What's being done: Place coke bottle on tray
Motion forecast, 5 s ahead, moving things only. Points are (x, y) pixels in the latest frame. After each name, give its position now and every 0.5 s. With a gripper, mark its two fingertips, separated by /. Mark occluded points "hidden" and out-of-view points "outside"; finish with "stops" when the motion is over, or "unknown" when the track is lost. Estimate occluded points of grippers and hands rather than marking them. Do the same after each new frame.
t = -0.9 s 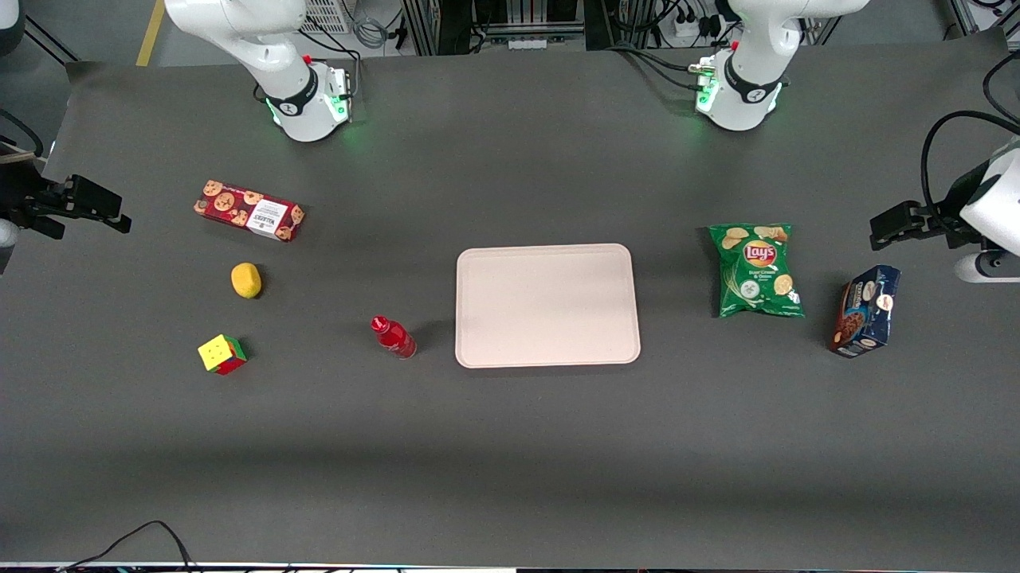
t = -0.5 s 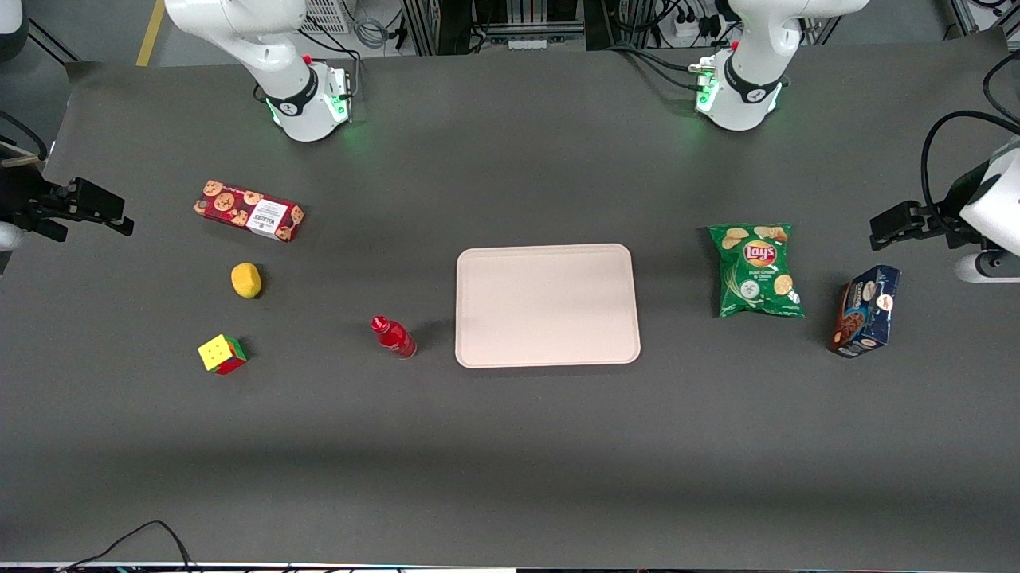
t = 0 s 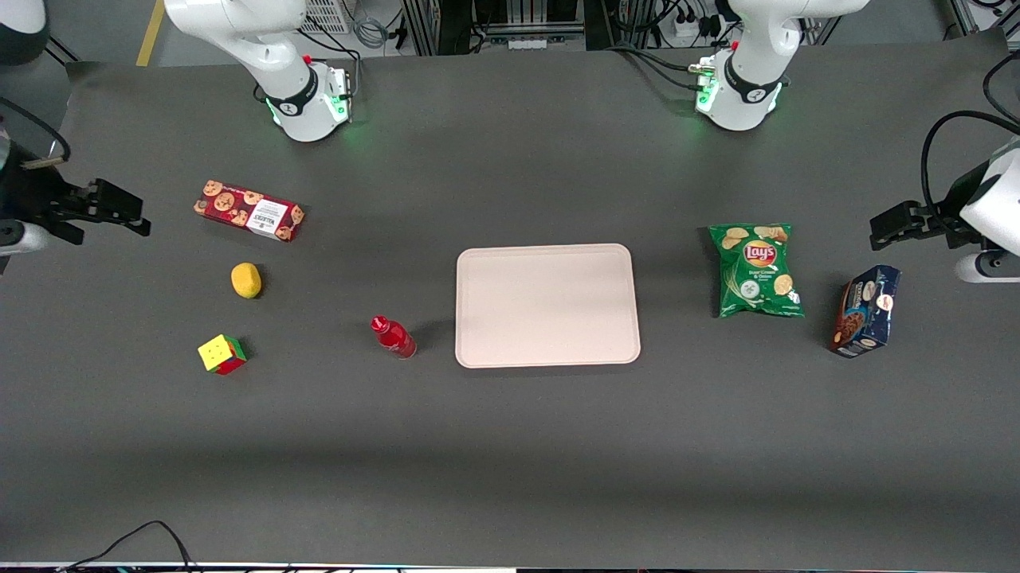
red coke bottle: (394, 337) (394, 337) (394, 337) (394, 337) (394, 337) (394, 337) (394, 337) (384, 331) (368, 320) (393, 288) (462, 280)
gripper: (87, 239)/(148, 231) (202, 272)/(259, 266) (293, 300)/(346, 294) (338, 327)/(388, 321) (355, 328)/(402, 323) (359, 327)/(405, 322) (374, 327)/(395, 324) (373, 328)/(390, 326) (344, 300)/(363, 298) (367, 262)/(388, 260) (446, 250)/(466, 249)

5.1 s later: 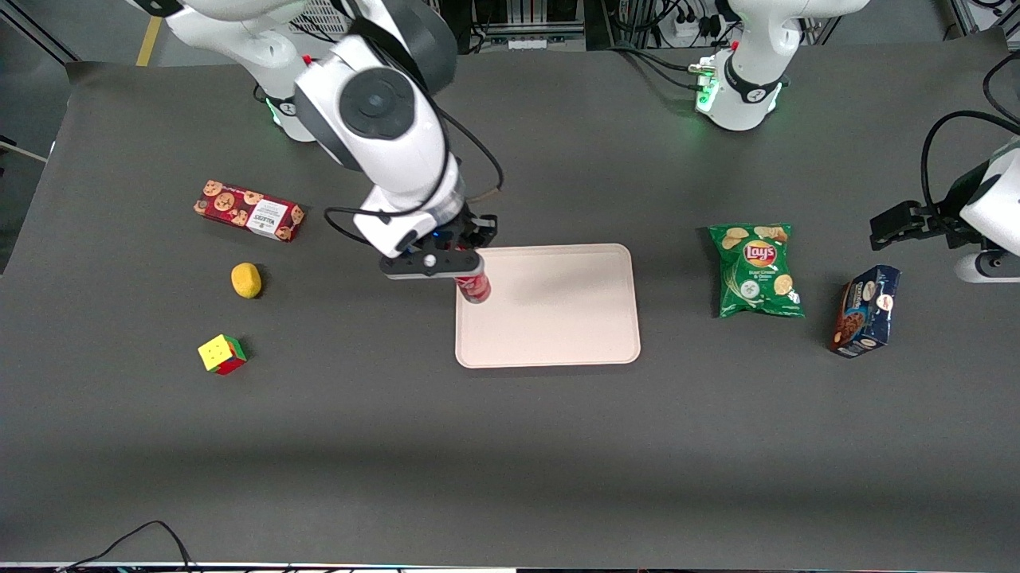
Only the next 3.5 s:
red coke bottle: (472, 279) (484, 298) (484, 306) stops
gripper: (453, 253)/(473, 252) (479, 286)/(497, 286) (479, 295)/(496, 295) (475, 298)/(492, 298) (473, 300)/(497, 301) (446, 309)/(494, 311) (317, 303)/(373, 306) (185, 263)/(243, 263)

